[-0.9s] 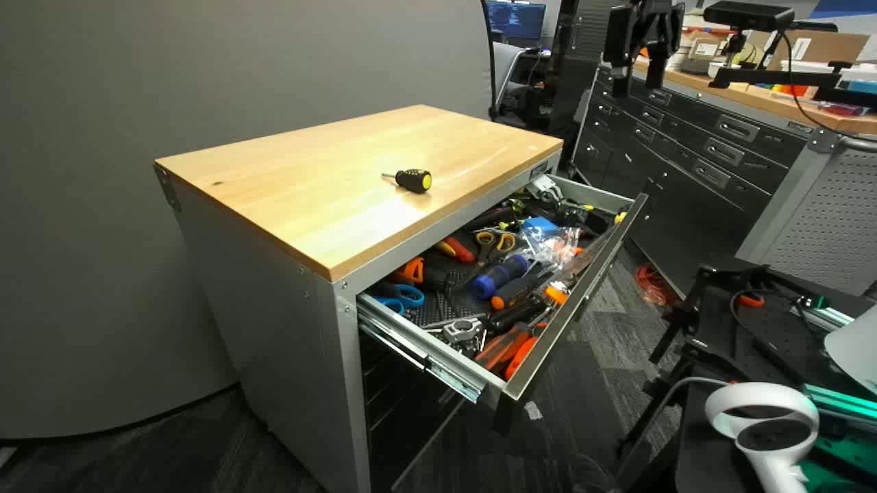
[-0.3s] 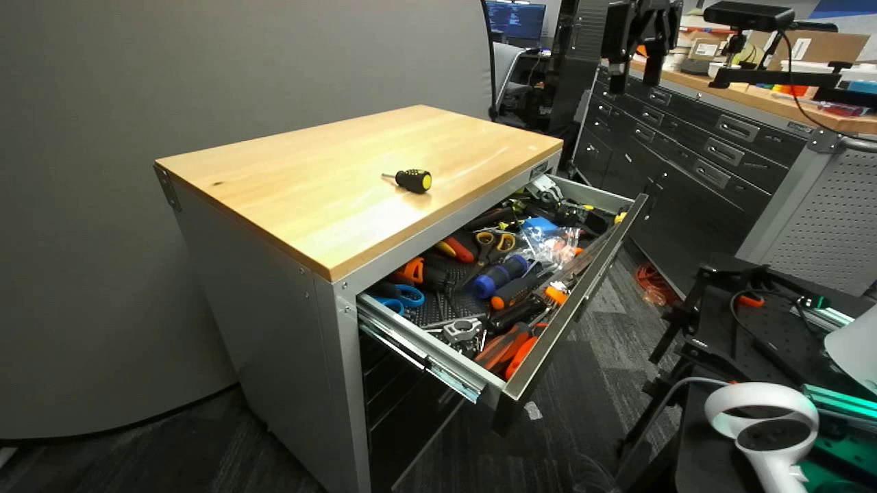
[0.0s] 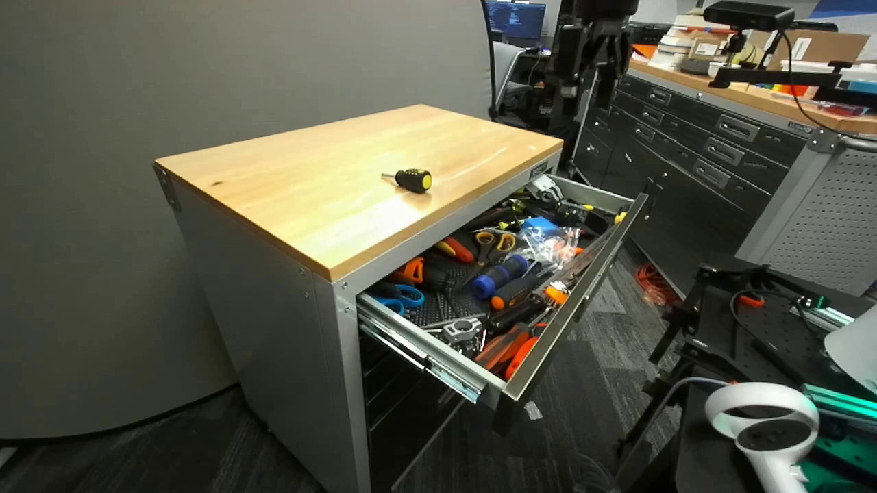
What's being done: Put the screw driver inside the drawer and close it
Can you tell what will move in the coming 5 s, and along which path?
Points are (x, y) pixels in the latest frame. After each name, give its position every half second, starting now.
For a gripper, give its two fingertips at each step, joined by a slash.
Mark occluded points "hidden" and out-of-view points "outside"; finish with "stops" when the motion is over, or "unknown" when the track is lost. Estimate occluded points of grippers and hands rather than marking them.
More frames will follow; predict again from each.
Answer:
black and yellow stubby screwdriver: (410, 179) (410, 179) (410, 179) (410, 179) (410, 179) (410, 179) (411, 179) (432, 175) (504, 195) (550, 267) (547, 265)
gripper: (598, 109)/(569, 118) (506, 129)/(473, 136) (475, 142)/(439, 147) (466, 144)/(430, 148) (450, 167)/(416, 179) (423, 150)/(387, 173) (433, 186)/(413, 199) (443, 185)/(429, 192) (533, 176)/(521, 185) (632, 175)/(609, 205) (667, 235)/(651, 261)

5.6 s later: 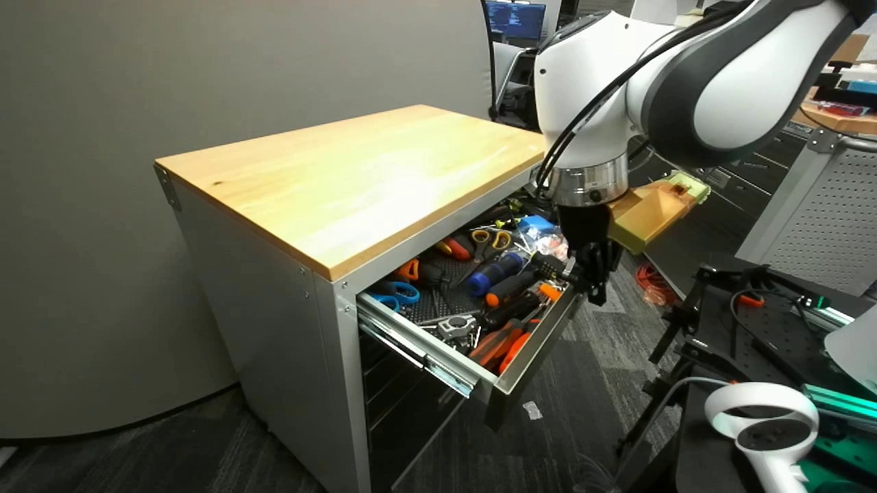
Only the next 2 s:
metal tool drawer with black front: (500, 281) (480, 272) (462, 263) (454, 254) (449, 250)
gripper: (596, 301)/(596, 302) (533, 289)/(533, 289) (480, 281)/(479, 281) (445, 285)/(445, 285) (421, 283)/(421, 284)

